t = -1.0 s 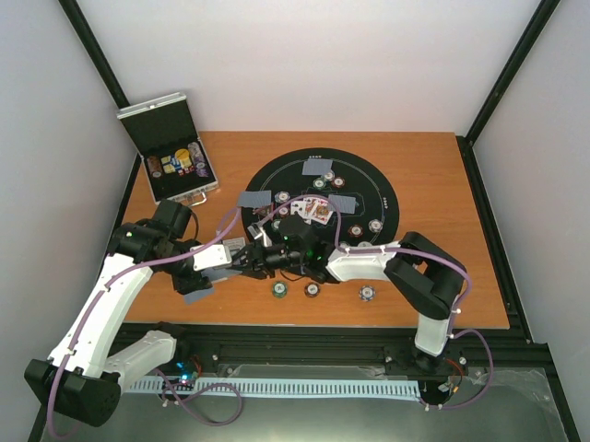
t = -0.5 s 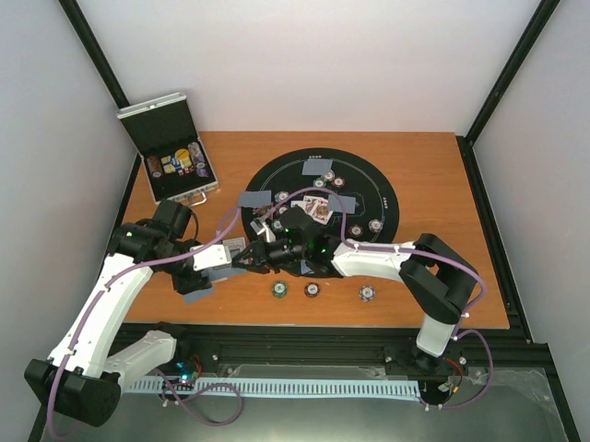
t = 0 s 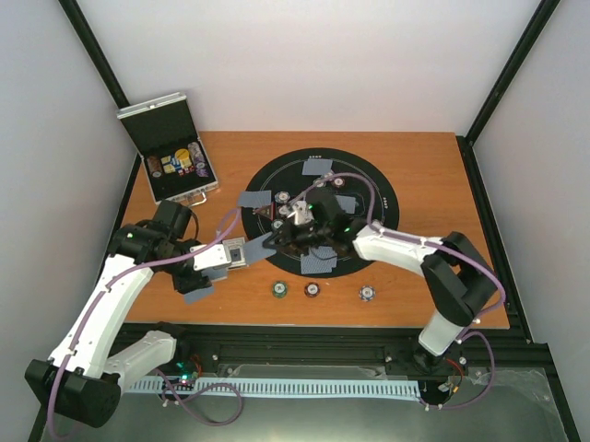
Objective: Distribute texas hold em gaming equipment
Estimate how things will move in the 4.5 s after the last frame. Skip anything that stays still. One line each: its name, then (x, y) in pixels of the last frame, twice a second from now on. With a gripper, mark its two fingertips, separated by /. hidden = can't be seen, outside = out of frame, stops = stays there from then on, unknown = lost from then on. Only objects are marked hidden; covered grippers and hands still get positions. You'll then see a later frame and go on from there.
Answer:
blue-backed playing card: (259, 248) (349, 194) (346, 199) (345, 204) stops
deck of blue-backed cards: (213, 272) (202, 277) (199, 283) (198, 287) stops
robot's left gripper: (205, 263)/(209, 285) (195, 269)/(202, 287) (189, 278)/(197, 295) (190, 275)/(198, 293) (188, 271)/(200, 301) (190, 208)/(217, 228) (194, 216)/(224, 223) (186, 206)/(218, 211) (172, 203)/(205, 202) (171, 205)/(204, 202)
robot's right gripper: (263, 245)/(264, 245) (350, 193)/(351, 193) (351, 198)/(352, 199) (352, 200)/(362, 207) (355, 179)/(377, 191) (392, 187)/(424, 200) (423, 210)/(456, 227) (414, 208)/(449, 218) (401, 205)/(435, 207) (398, 205)/(433, 206)

